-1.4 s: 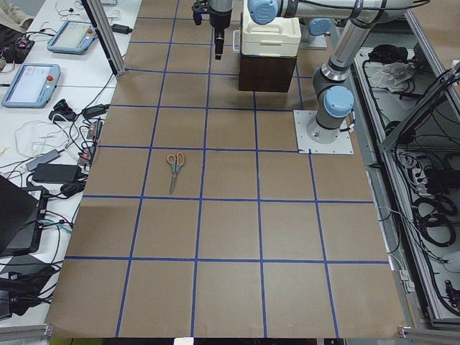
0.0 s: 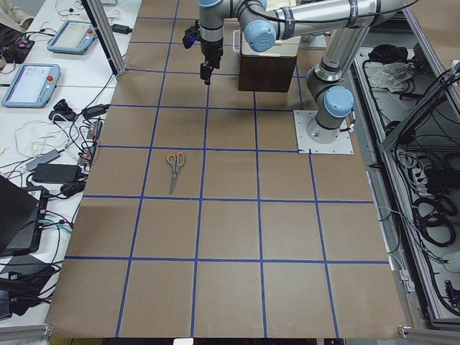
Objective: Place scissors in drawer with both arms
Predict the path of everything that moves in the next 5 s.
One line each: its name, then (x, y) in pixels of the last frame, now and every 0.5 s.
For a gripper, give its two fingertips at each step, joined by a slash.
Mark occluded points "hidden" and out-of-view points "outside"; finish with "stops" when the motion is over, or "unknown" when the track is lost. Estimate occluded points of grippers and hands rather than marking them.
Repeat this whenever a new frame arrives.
robot's left gripper: (208, 85)/(217, 70) (200, 114)/(214, 100) (187, 145)/(207, 138) (181, 162)/(202, 161) (173, 169)/(192, 170) (170, 168)/(188, 171) (169, 169)/(186, 172) (171, 171)/(181, 172) (173, 171)/(180, 173) (172, 171)/(180, 172) (173, 167)/(179, 168)
robot's right gripper: (222, 5)/outside (222, 14)/(217, 6) (222, 17)/(211, 12) (227, 22)/(212, 22) (231, 28)/(215, 32) (231, 33)/(217, 39) (234, 37)/(221, 44) (236, 38)/(223, 45) (238, 40)/(225, 48) (240, 42)/(227, 49) (238, 44)/(226, 51)

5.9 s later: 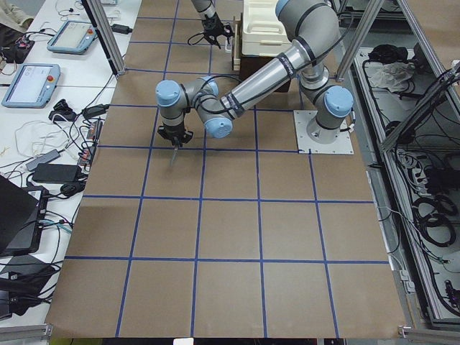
orange-handled scissors: (176, 142) (178, 132) (179, 123) (180, 120) (181, 116) (182, 112) (184, 105) (186, 98) (187, 95) (187, 94) (191, 85)
wooden drawer with white handle: (252, 46) (245, 46) (240, 46) (236, 46) (232, 46) (228, 46) (225, 46) (222, 46) stops
robot's left gripper: (175, 144)/(182, 145) (176, 132)/(183, 133) (178, 124)/(185, 125) (180, 123)/(187, 124) (181, 119)/(187, 120) (181, 113)/(188, 114) (182, 108)/(189, 109) (184, 101)/(191, 102) (185, 98)/(192, 99) stops
robot's right gripper: (231, 45)/(223, 49) (224, 47)/(216, 51) (218, 45)/(209, 49) (213, 46)/(204, 49) (209, 47)/(201, 50) (207, 48)/(198, 51) (204, 48)/(196, 51) (203, 47)/(195, 50) (202, 46)/(190, 49) (200, 39)/(183, 42) (203, 19)/(185, 20)

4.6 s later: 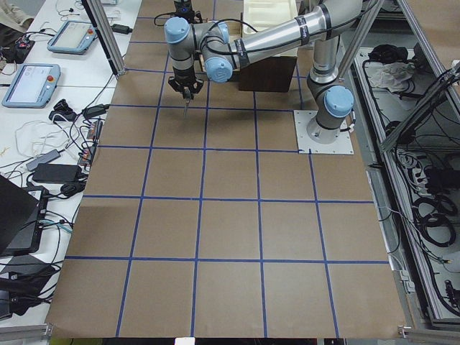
orange-handled scissors: (188, 94) (192, 82) (196, 70) (203, 57) (212, 44) (219, 35) (222, 38) (225, 42) (226, 44) stops
robot's left gripper: (186, 98)/(193, 99) (186, 96)/(193, 97) (191, 82)/(197, 82) (201, 56)/(207, 56) (212, 42)/(218, 42) (217, 40)/(223, 40) (220, 44)/(226, 43) (223, 47)/(229, 46) (226, 49)/(232, 49) (219, 43)/(234, 43) (205, 36)/(222, 36)
robot's right gripper: (199, 36)/(183, 38) (205, 14)/(188, 14) outside outside outside outside stops

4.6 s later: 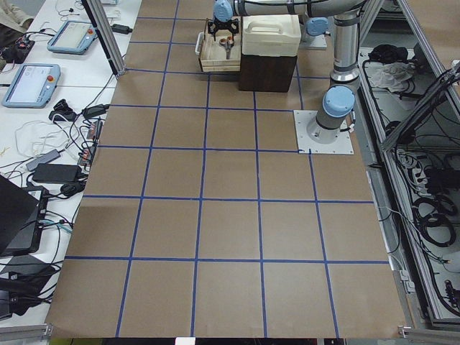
robot's left gripper: (216, 41)/(232, 41) (202, 36)/(220, 35) (194, 45)/(212, 38) (196, 53)/(209, 42) (198, 58)/(207, 45) (199, 59)/(206, 46) (204, 62)/(209, 47) (206, 62)/(210, 47) stops

